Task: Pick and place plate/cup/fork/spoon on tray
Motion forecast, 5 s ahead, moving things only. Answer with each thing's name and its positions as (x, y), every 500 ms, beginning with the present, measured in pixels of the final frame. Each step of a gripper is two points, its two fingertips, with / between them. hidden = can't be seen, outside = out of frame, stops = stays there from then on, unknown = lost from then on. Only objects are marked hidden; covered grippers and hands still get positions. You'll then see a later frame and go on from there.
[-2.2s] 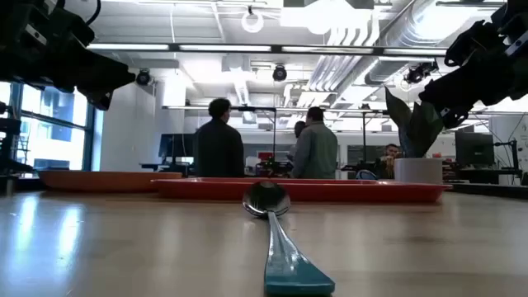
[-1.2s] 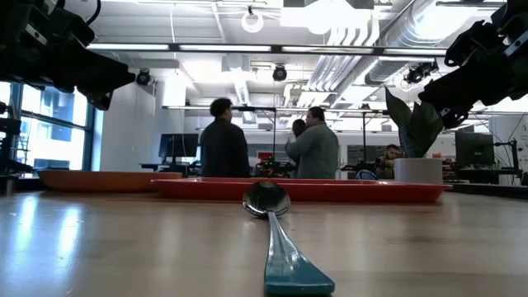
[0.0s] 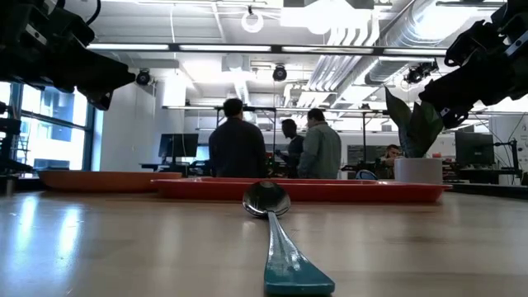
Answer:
robot's left gripper: (134, 78)/(128, 72) (134, 78)/(128, 72) (134, 79)/(129, 71) (135, 73)/(131, 61) (136, 72)/(133, 60) (136, 22)/(130, 9) (148, 17)/(146, 7) (151, 44)/(151, 39) (158, 44)/(158, 39) (154, 87)/(156, 85) (148, 119)/(153, 116)
robot's right gripper: (424, 91)/(419, 97) (423, 91)/(419, 97) (423, 92)/(418, 97) (419, 92)/(415, 97) (412, 82)/(409, 89) (405, 41)/(402, 50) (404, 29)/(402, 37) stops

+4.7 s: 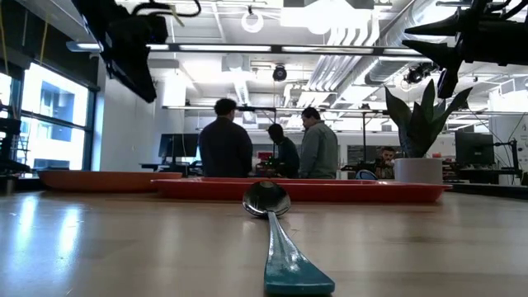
orange plate: (110, 181) (110, 181) (110, 181) (109, 181) (108, 180) (106, 180) (117, 165) (136, 140) (165, 105) (219, 56) (257, 71)
robot's left gripper: (153, 102)/(155, 100) (144, 131)/(149, 129) (137, 157)/(142, 158) (134, 173)/(138, 175) (134, 179)/(137, 180) (133, 179)/(133, 179) (131, 161)/(131, 162) (142, 128)/(142, 128) (175, 75)/(175, 75) (209, 38)/(209, 38) (236, 65)/(235, 65)
robot's right gripper: (403, 33)/(401, 41) (403, 33)/(400, 41) (402, 36)/(400, 44) (401, 37)/(399, 46) (400, 42)/(399, 50) (400, 42)/(399, 50) (400, 42)/(399, 50) (400, 42)/(399, 51) (400, 43)/(399, 51) (400, 48)/(399, 55) (404, 32)/(402, 40)

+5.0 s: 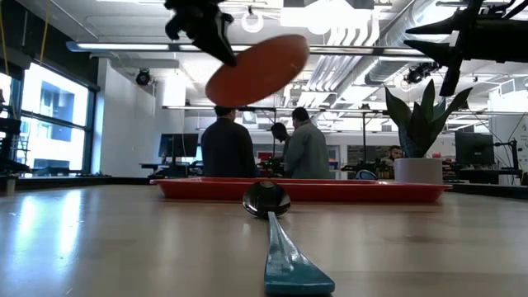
orange plate: (257, 71) (286, 99) (288, 148) (289, 161) (289, 169) (289, 174) (289, 179) stops
robot's left gripper: (236, 65)/(235, 65) (254, 99)/(254, 99) (254, 143)/(254, 144) (252, 163)/(251, 163) (253, 164)/(253, 164) (252, 171)/(251, 171) (251, 171)/(249, 172) (245, 168)/(241, 170) (249, 122)/(248, 123) (237, 80)/(237, 80) (223, 58)/(222, 57)
robot's right gripper: (404, 32)/(402, 40) (404, 32)/(402, 40) (404, 33)/(402, 41) (403, 35)/(401, 43) (403, 36)/(401, 44) (403, 36)/(401, 43) (403, 35)/(401, 43) (407, 21)/(405, 30) outside outside (451, 2)/(453, 13)

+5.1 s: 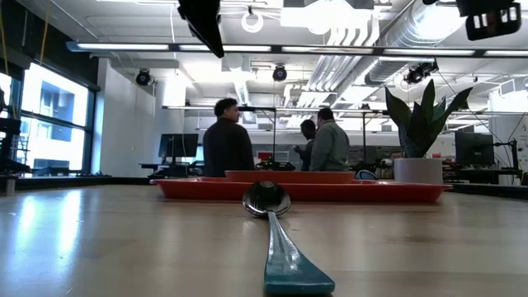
blue translucent cup: hidden hidden hidden hidden hidden hidden hidden (417, 58) (310, 20) (309, 24) (322, 41)
robot's left gripper: (221, 57)/(221, 56) (221, 58)/(220, 57) (221, 58)/(221, 56) (221, 58)/(221, 57) (221, 58)/(221, 57) (220, 58)/(220, 57) (212, 61)/(212, 60) (207, 63)/(206, 62) (188, 67)/(186, 66) (189, 71)/(188, 70) (195, 74)/(195, 73)
robot's right gripper: (463, 3)/(465, 14) outside outside outside outside outside outside (457, 45)/(458, 45) (346, 24)/(346, 24) (338, 30)/(338, 30) (345, 49)/(345, 49)

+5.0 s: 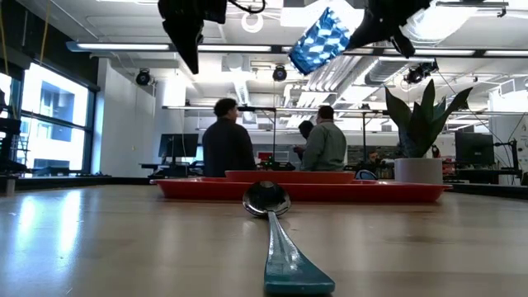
blue translucent cup: (322, 41) (331, 64) (340, 92) (348, 121) (355, 143) (360, 155) (361, 163) stops
robot's right gripper: (345, 49)/(345, 49) (354, 67)/(354, 67) (353, 84)/(353, 84) (357, 107)/(357, 107) (365, 133)/(365, 133) (367, 143)/(367, 143) (368, 147)/(368, 147) (368, 147)/(369, 148) (361, 142)/(363, 142) (351, 117)/(353, 118) (346, 95)/(348, 96)

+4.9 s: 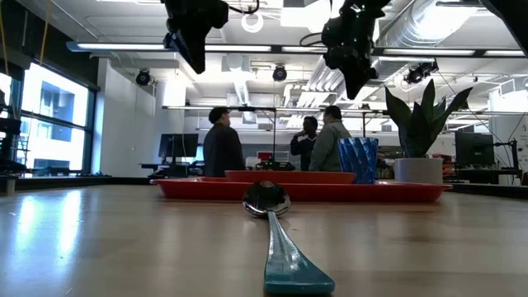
robot's left gripper: (200, 73)/(201, 72) (152, 75)/(156, 75) (117, 82)/(121, 83) (89, 64)/(93, 64) (30, 69)/(36, 68) outside outside outside outside outside outside
robot's right gripper: (348, 99)/(350, 100) (337, 81)/(339, 83) (334, 77)/(336, 79) (325, 70)/(328, 72) (319, 60)/(322, 63) (317, 54)/(319, 56) (316, 47)/(318, 51) (315, 40)/(318, 43) (316, 34)/(318, 38) stops

